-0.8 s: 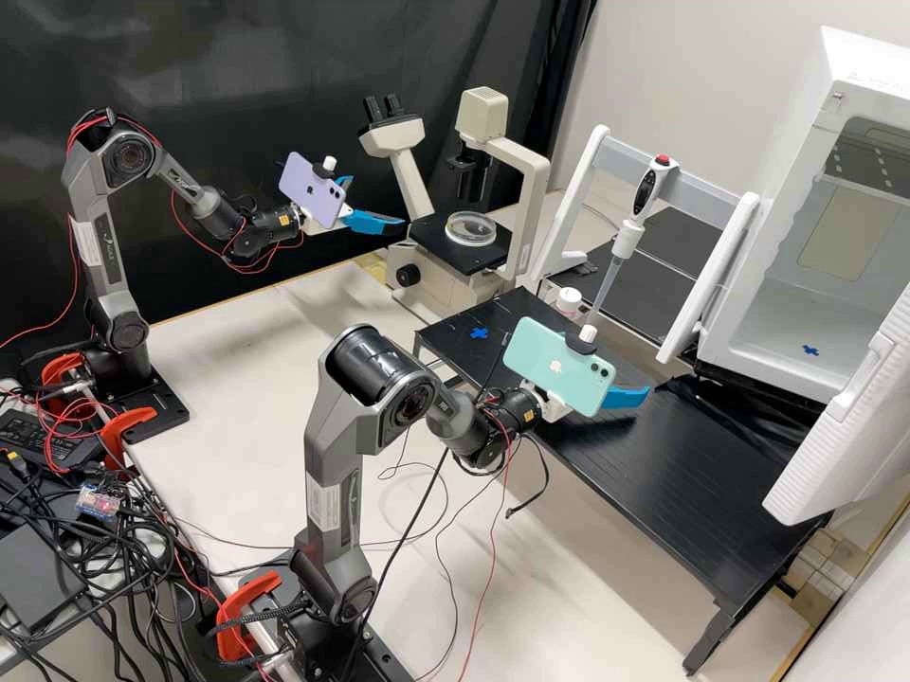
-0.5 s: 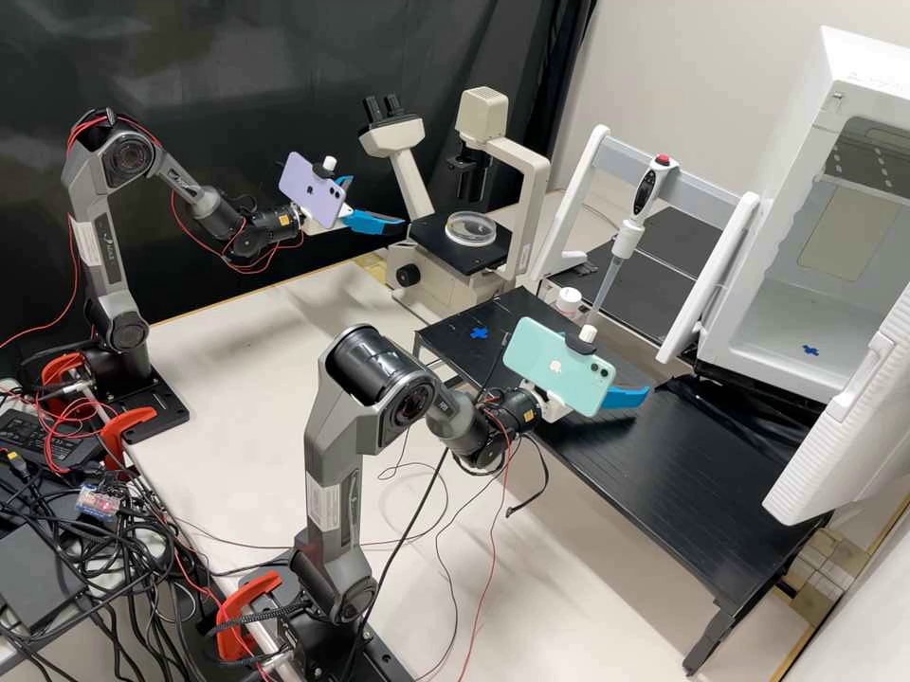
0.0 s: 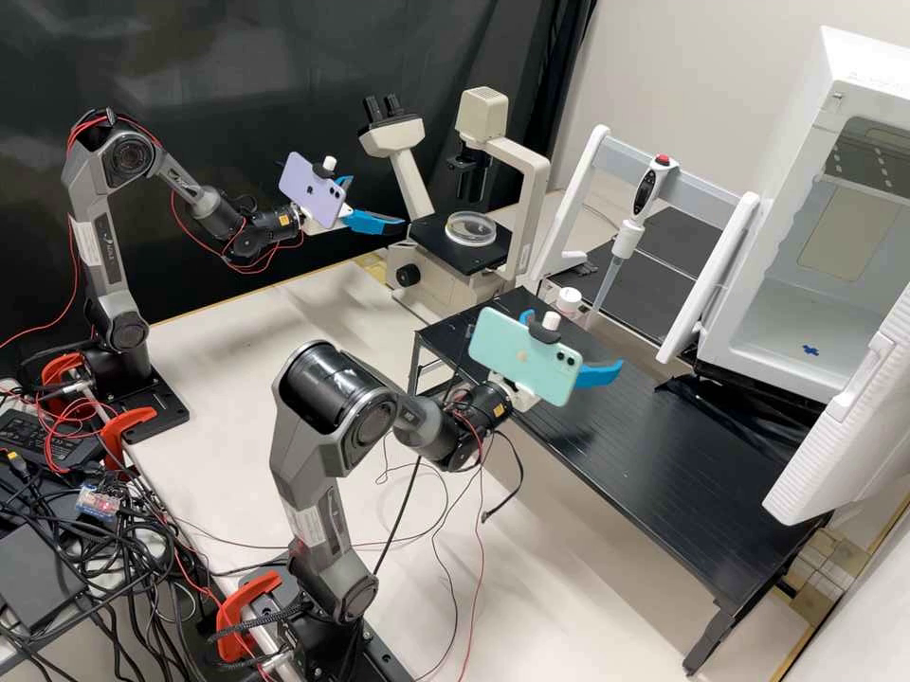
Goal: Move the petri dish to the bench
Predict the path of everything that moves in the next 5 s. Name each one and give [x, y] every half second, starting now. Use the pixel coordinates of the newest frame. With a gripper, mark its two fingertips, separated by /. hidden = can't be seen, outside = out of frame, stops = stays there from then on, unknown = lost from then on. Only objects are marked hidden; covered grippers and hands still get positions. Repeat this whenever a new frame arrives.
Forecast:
robot's right gripper: [625, 373]/[547, 323] [547, 291]/[461, 266] [512, 237]/[427, 222] [493, 215]/[413, 203] [491, 231]/[417, 215] [502, 238]/[432, 216] [515, 244]/[447, 222] [507, 240]/[459, 224] [506, 243]/[459, 227] stops

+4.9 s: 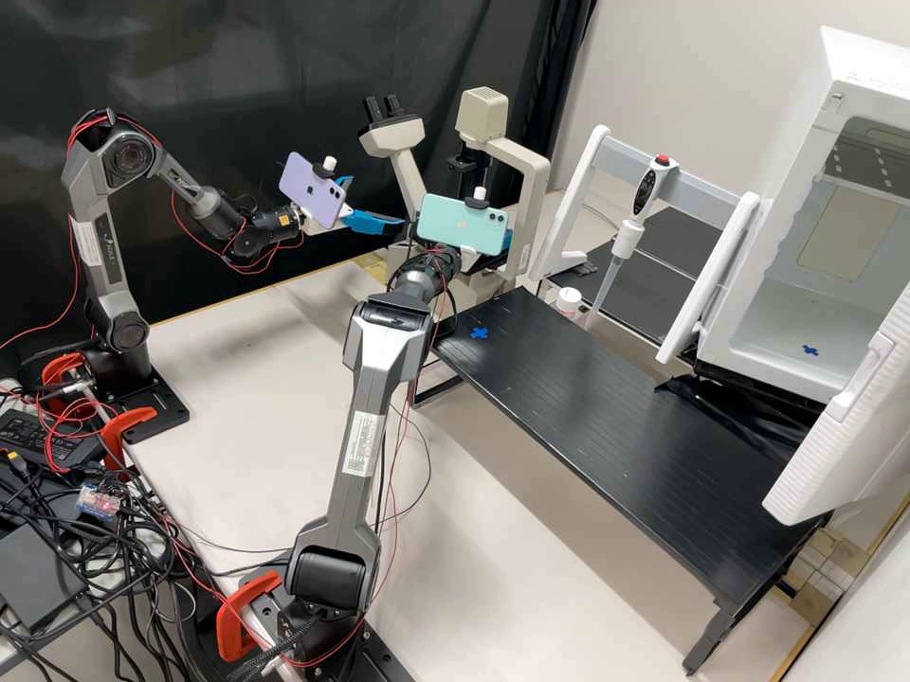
robot's right gripper: [507, 248]/[460, 232] [504, 235]/[454, 217] [504, 223]/[454, 204] [502, 238]/[451, 220] [512, 251]/[458, 229] [515, 292]/[460, 270] [512, 322]/[457, 302] [513, 329]/[460, 308] [517, 327]/[464, 306] [526, 335]/[452, 305] [526, 337]/[453, 307]

